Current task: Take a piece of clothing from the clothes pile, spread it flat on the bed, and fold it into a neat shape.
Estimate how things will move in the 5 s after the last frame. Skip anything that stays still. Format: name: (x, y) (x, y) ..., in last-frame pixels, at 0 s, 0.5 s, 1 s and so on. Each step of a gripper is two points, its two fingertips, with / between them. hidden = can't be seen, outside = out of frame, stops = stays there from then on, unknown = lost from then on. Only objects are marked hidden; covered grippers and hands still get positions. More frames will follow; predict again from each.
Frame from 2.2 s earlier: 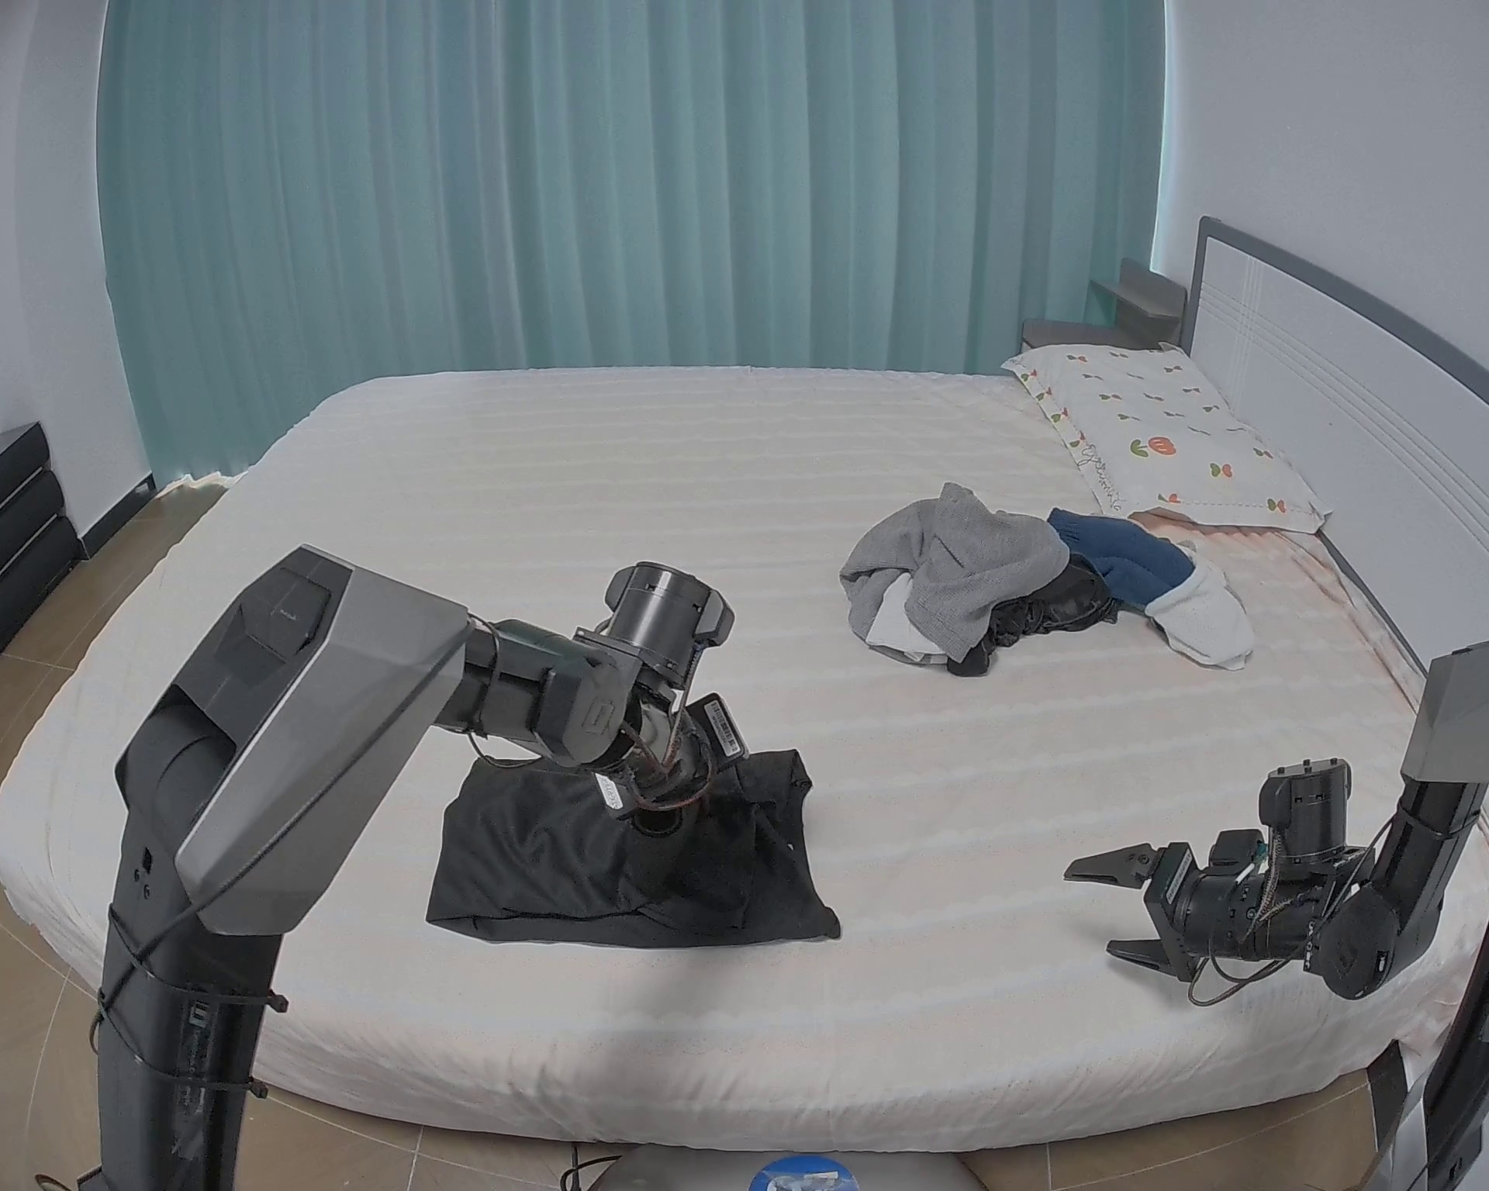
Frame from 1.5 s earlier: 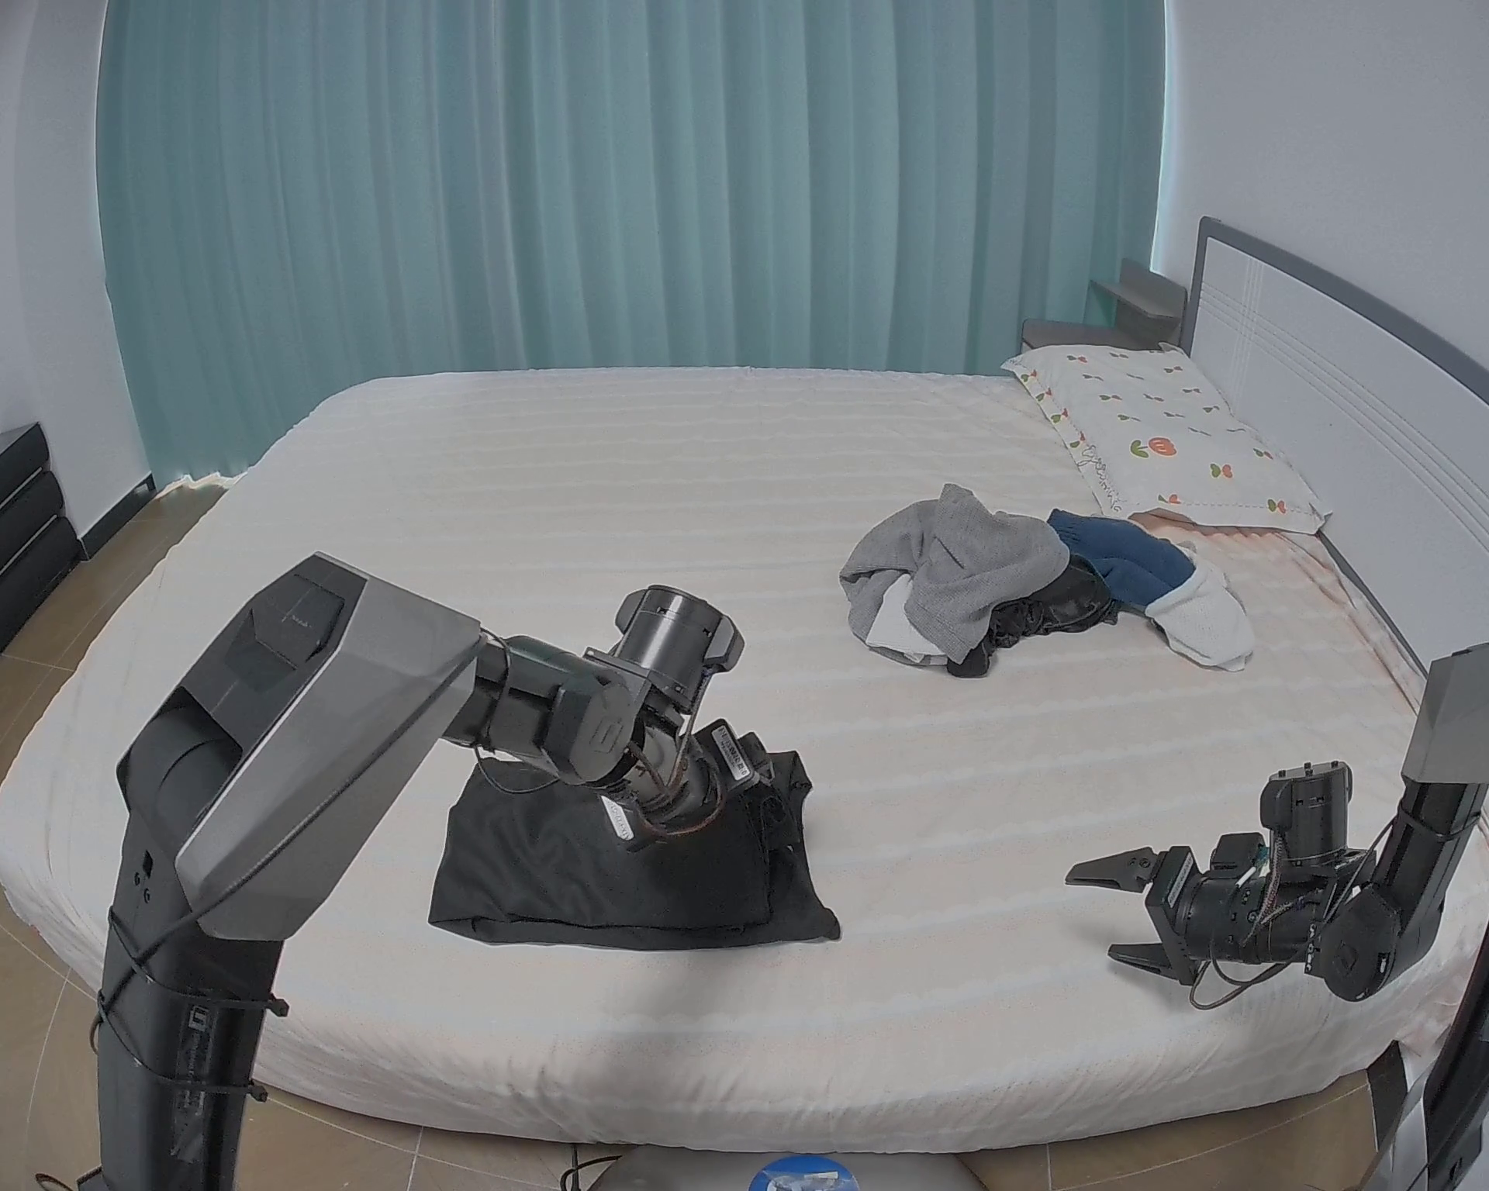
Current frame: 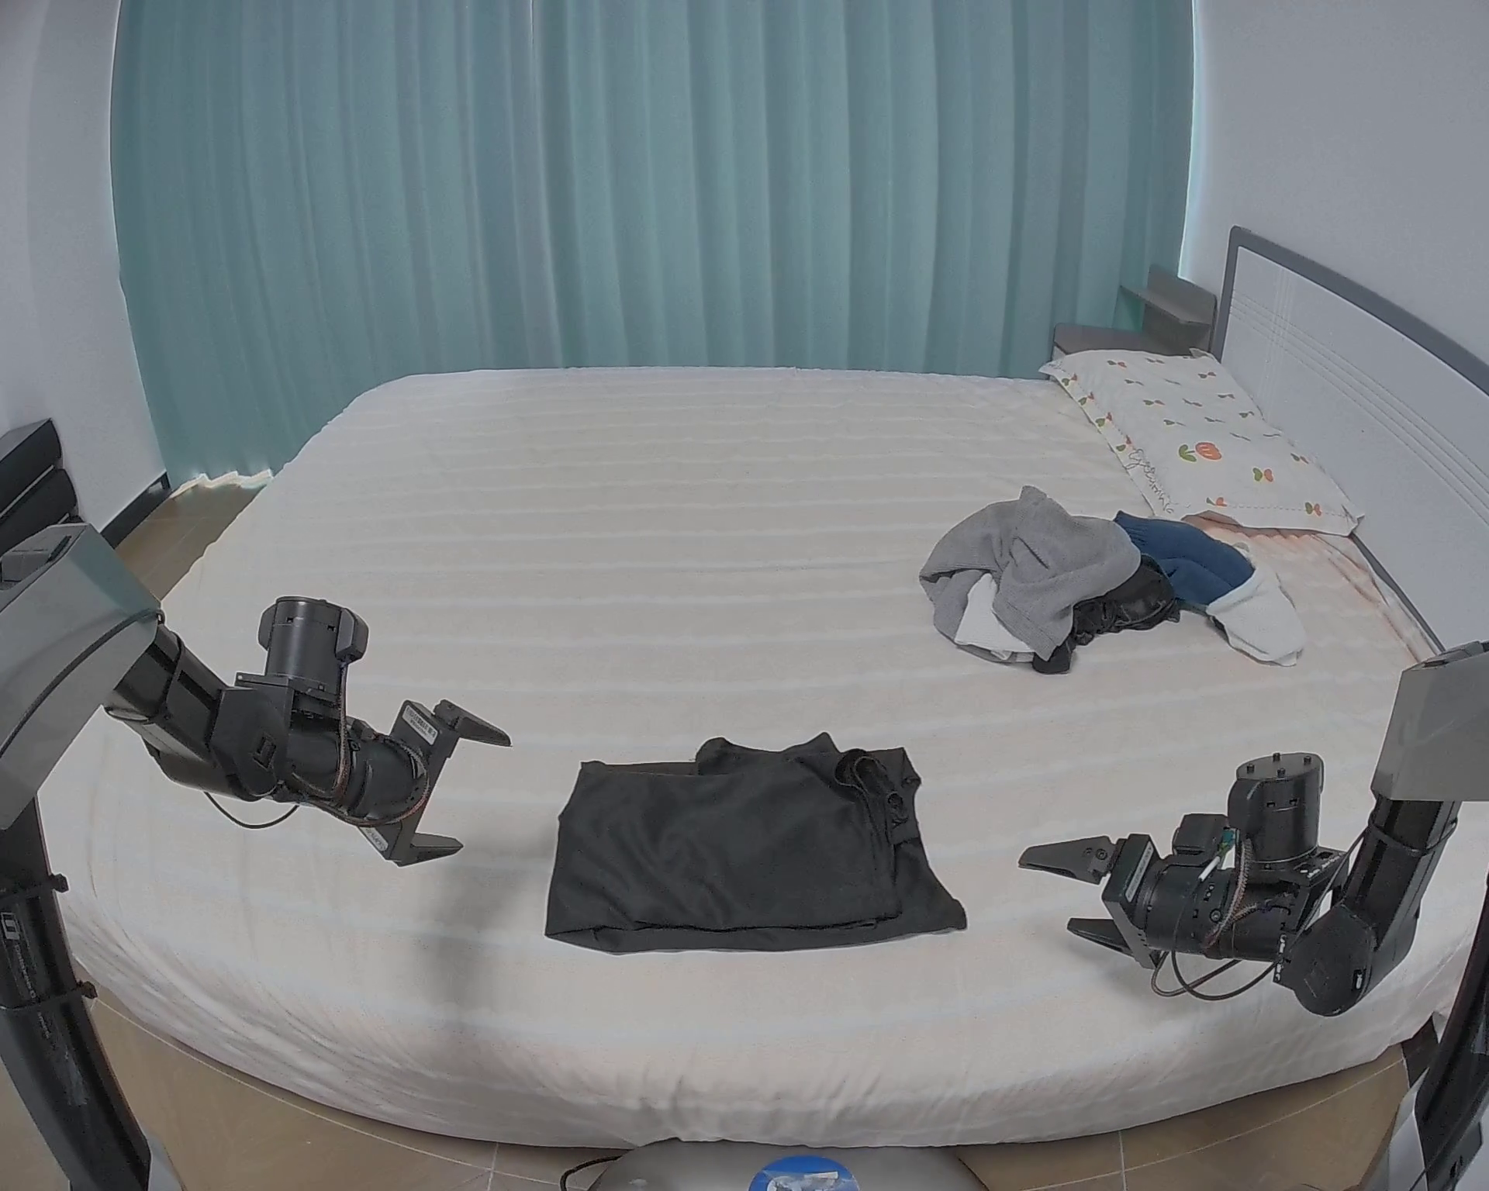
black shorts: (744, 849) (805, 856) (854, 861) (854, 861) (859, 860) (866, 858) stops
robot's right gripper: (1022, 845)/(1069, 909) (963, 822)/(1022, 864) (975, 839)/(1035, 873) (985, 863)/(1014, 877) (1038, 873)/(1042, 874) (1062, 878)/(1067, 879) (1023, 796)/(1083, 828) (973, 724)/(1035, 761) (967, 741)/(997, 757) (1010, 728)/(1013, 730) (1028, 721)/(1031, 723)

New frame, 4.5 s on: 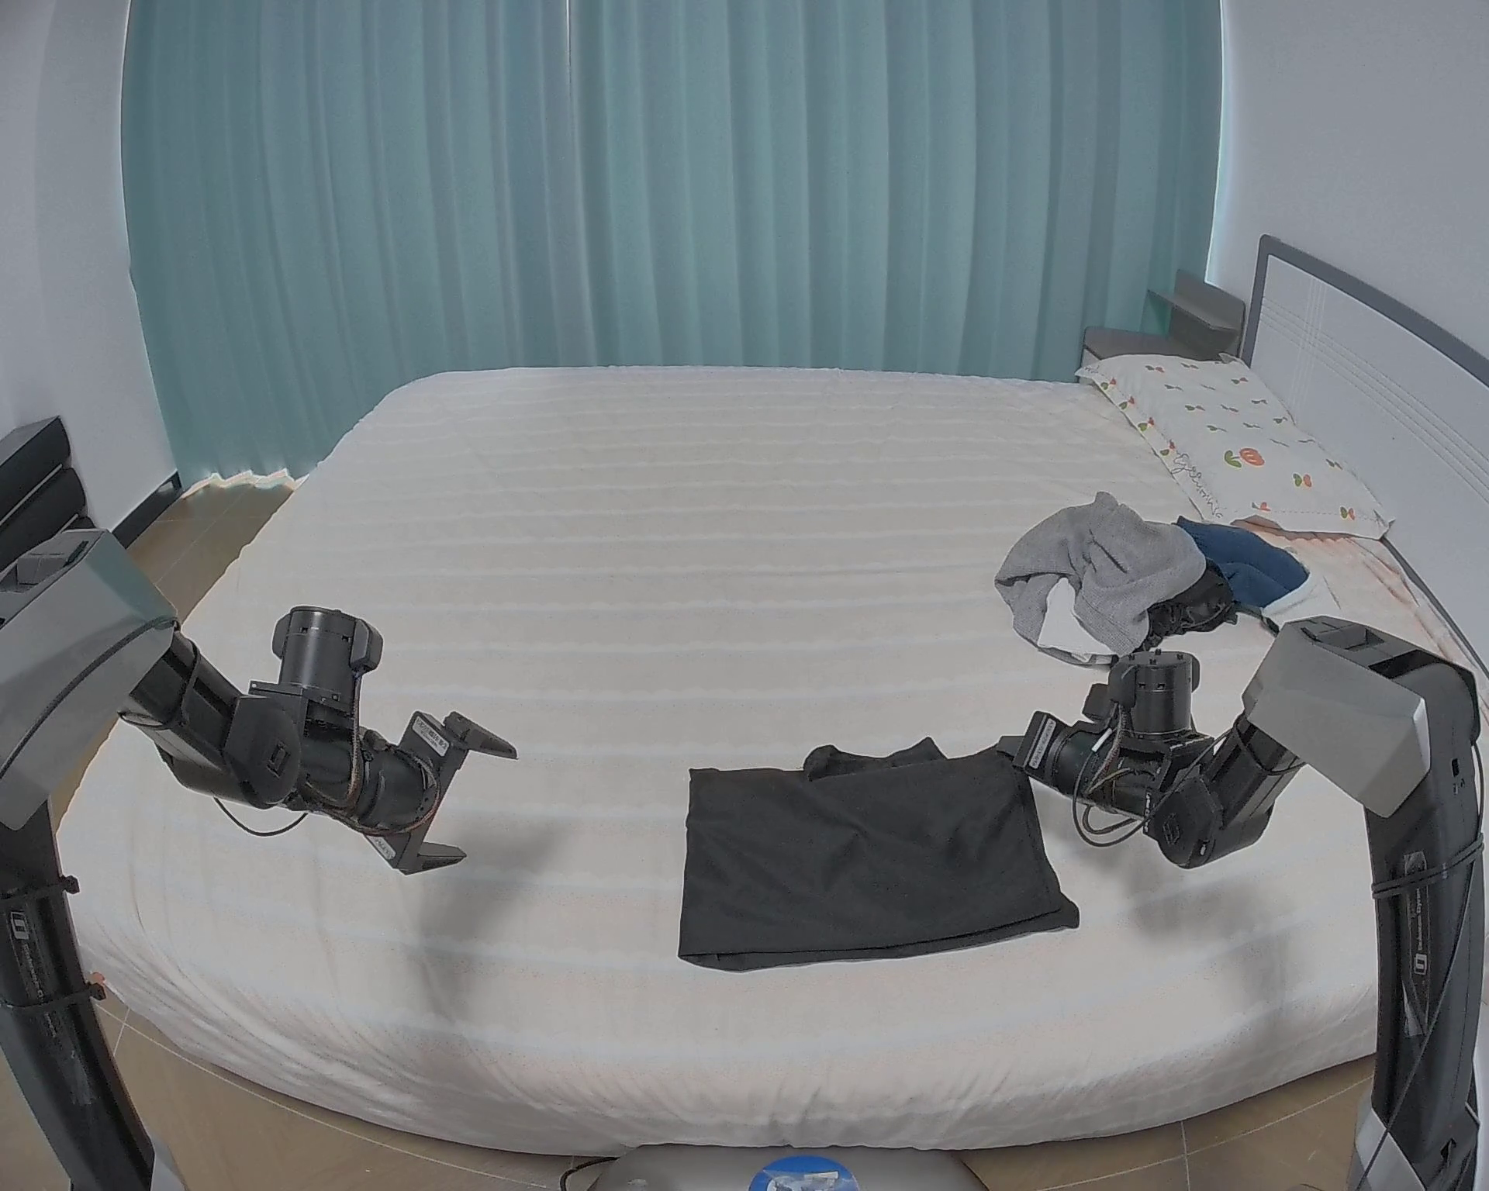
robot's right gripper: (1010, 728)/(1013, 730) (1028, 721)/(1031, 723) (1026, 739)/(1038, 747) (1027, 722)/(1083, 770) (1046, 797)/(1093, 838) (1031, 826)/(1079, 864) (1062, 863)/(1064, 865) (1078, 873)/(1081, 875) (1082, 874)/(1093, 880) (1072, 828)/(1116, 871) (1074, 823)/(1118, 867)

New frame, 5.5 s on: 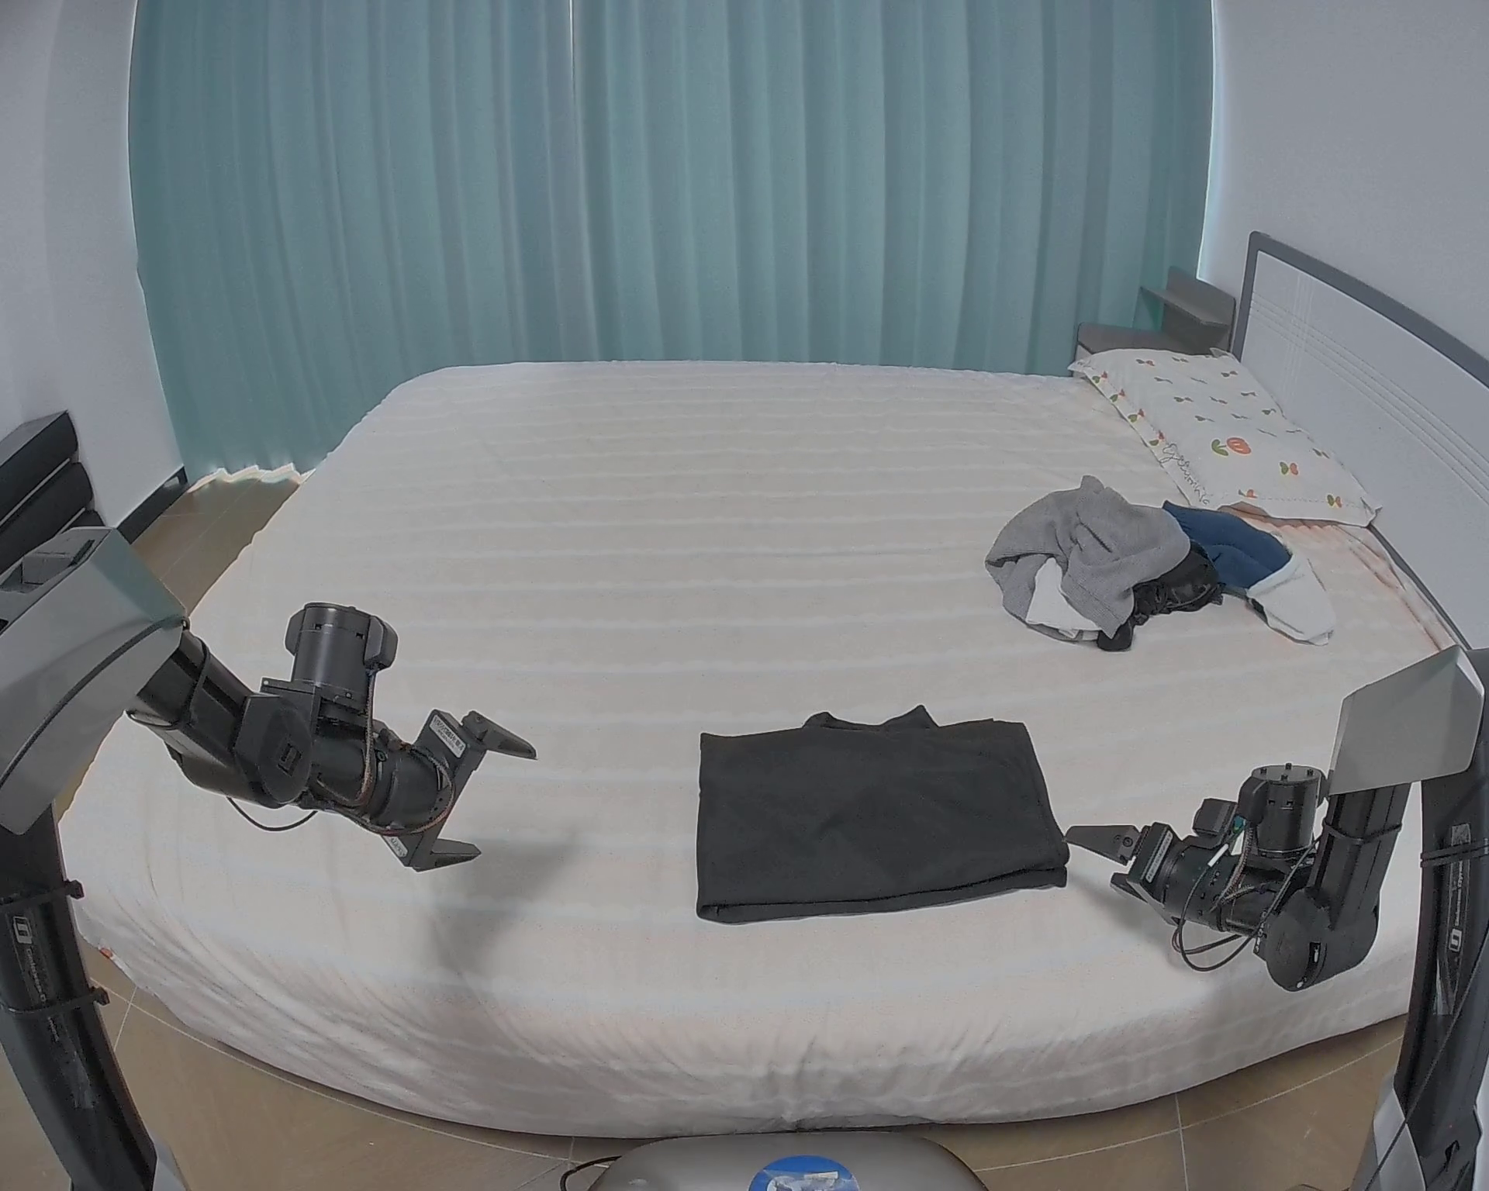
black shorts: (875, 816) (821, 815) (768, 813) (744, 815) (738, 820) (735, 823) (733, 823) (731, 823) (732, 827) stops
robot's left gripper: (477, 847)/(530, 754) (504, 821)/(555, 725) (508, 825)/(560, 731) (494, 820)/(568, 758) (537, 833)/(614, 789) (552, 837)/(621, 800) (577, 827)/(583, 823) (576, 825)/(583, 821) (574, 821)/(580, 817) (566, 823)/(572, 818) (564, 828)/(570, 824)
robot's right gripper: (1074, 823)/(1118, 867) (1074, 815)/(1118, 859) (1075, 808)/(1113, 861) (1076, 796)/(1108, 858) (1073, 795)/(1104, 856) (1073, 795)/(1104, 856) (1073, 796)/(1104, 857) (1072, 796)/(1104, 858) (1070, 797)/(1102, 858) (1027, 798)/(1064, 856) (993, 808)/(1037, 863)

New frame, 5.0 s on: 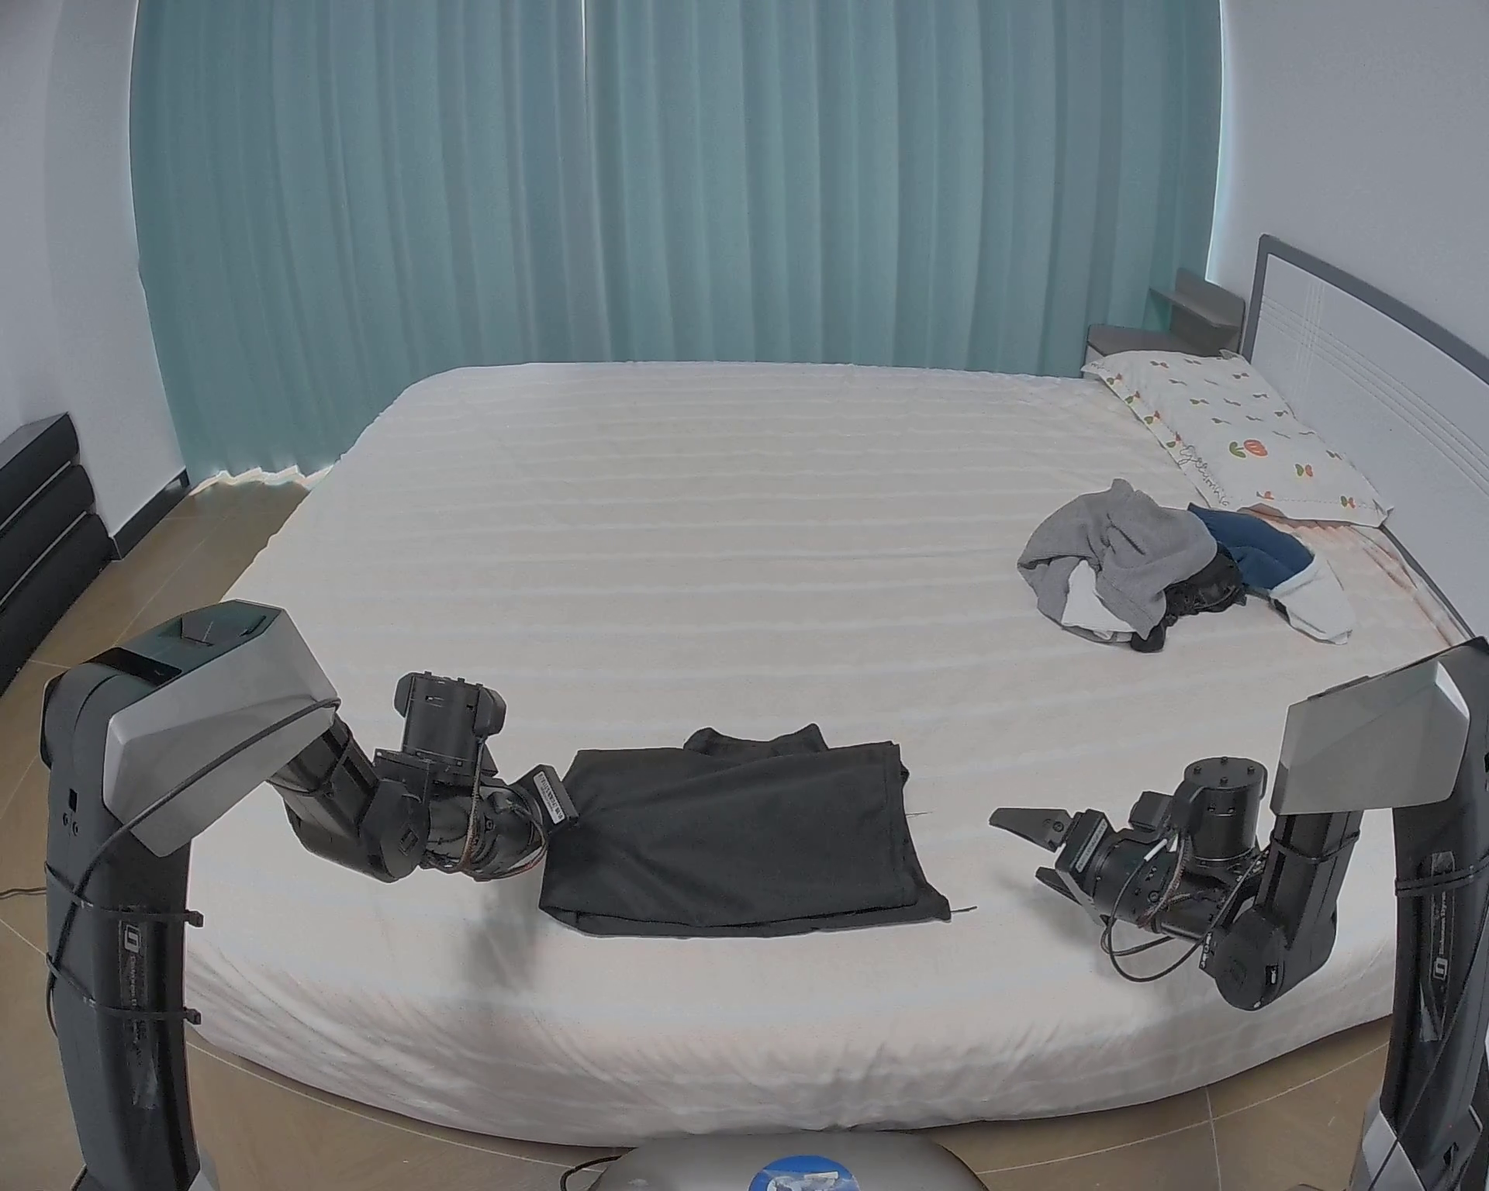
black shorts: (735, 837) (742, 844) (749, 851) (754, 863) stops
robot's left gripper: (564, 828)/(570, 824) (567, 835)/(573, 831) (573, 846)/(587, 838) (537, 874)/(616, 819) (502, 837)/(574, 771) (438, 777)/(516, 705) (274, 678)/(362, 606) (84, 664)/(173, 622) outside/(17, 790) outside outside/(19, 923)
robot's right gripper: (993, 808)/(1037, 863) (947, 807)/(998, 859) (947, 810)/(998, 861) (949, 814)/(999, 866) (964, 794)/(1018, 845) (984, 760)/(1050, 800) (1117, 683)/(1197, 702) (1311, 741)/(1388, 735) (1451, 927)/outside outside (1457, 944)/outside

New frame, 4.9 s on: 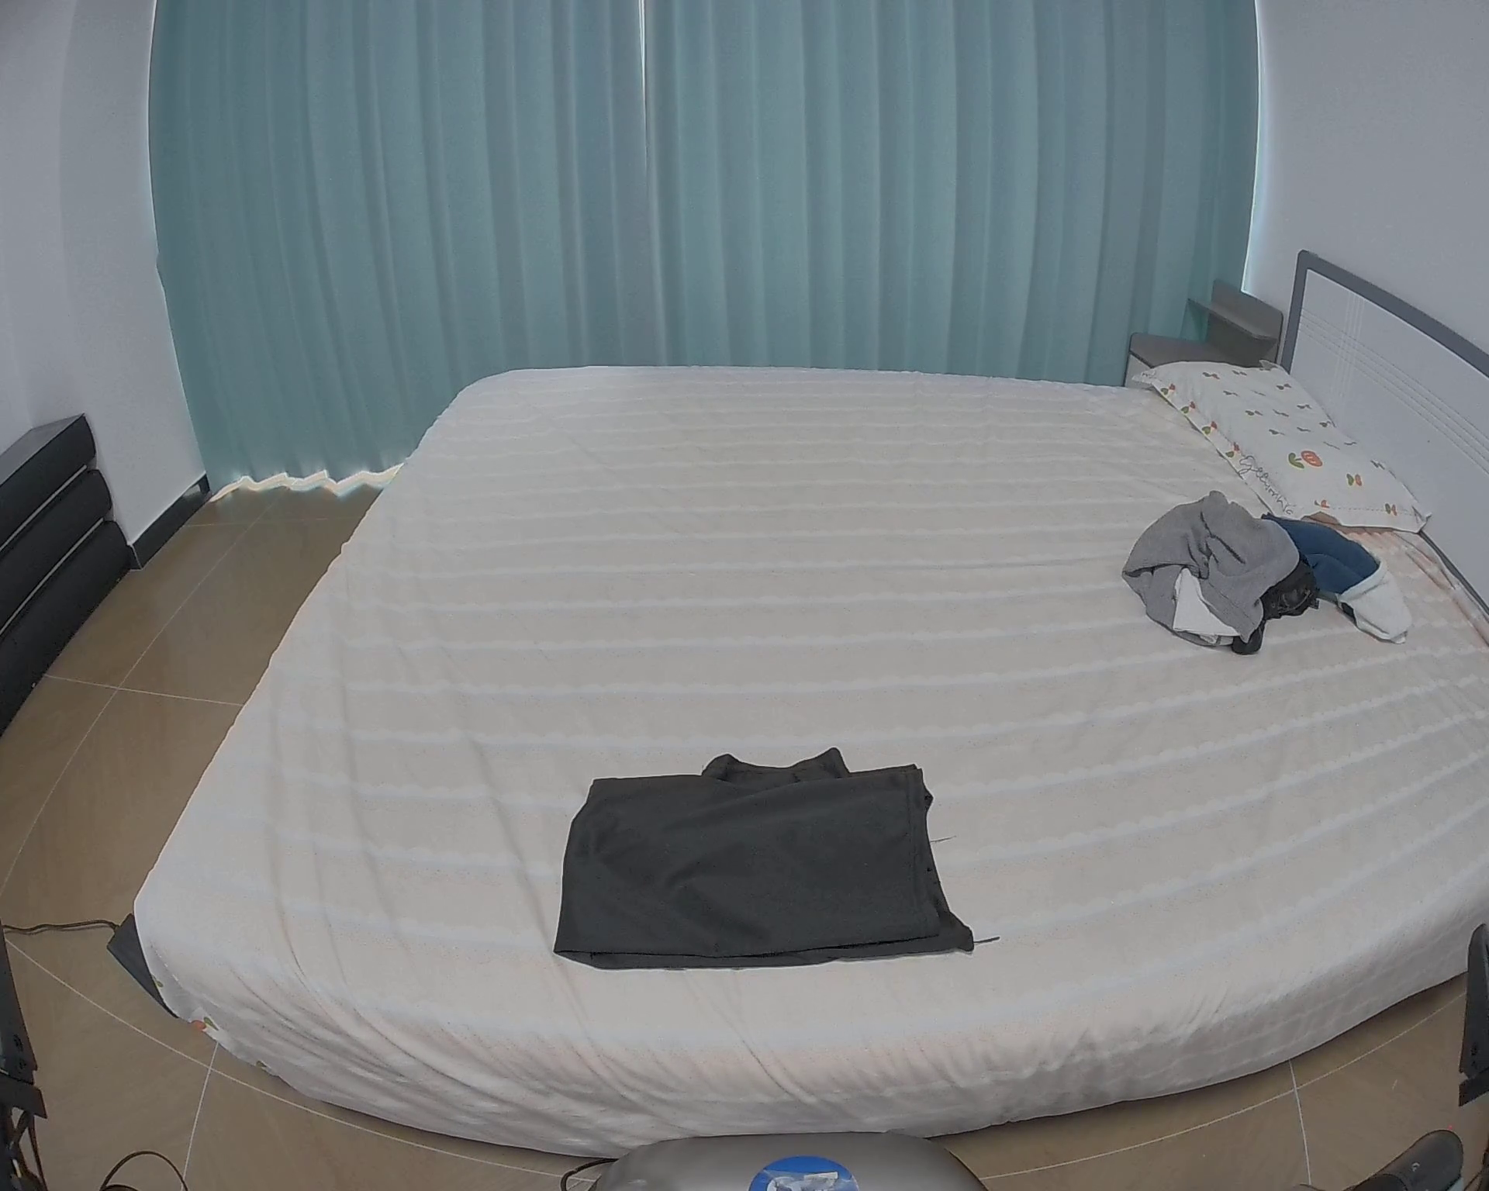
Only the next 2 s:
robot's left gripper: outside (39, 971)/(141, 1019) (52, 979)/(149, 1025) (67, 991)/(171, 1044) (68, 992)/(172, 1045)
robot's right gripper: (1481, 923)/outside (1425, 973)/outside (1426, 973)/outside (1397, 1002)/(1478, 948) (1398, 1001)/(1479, 947)

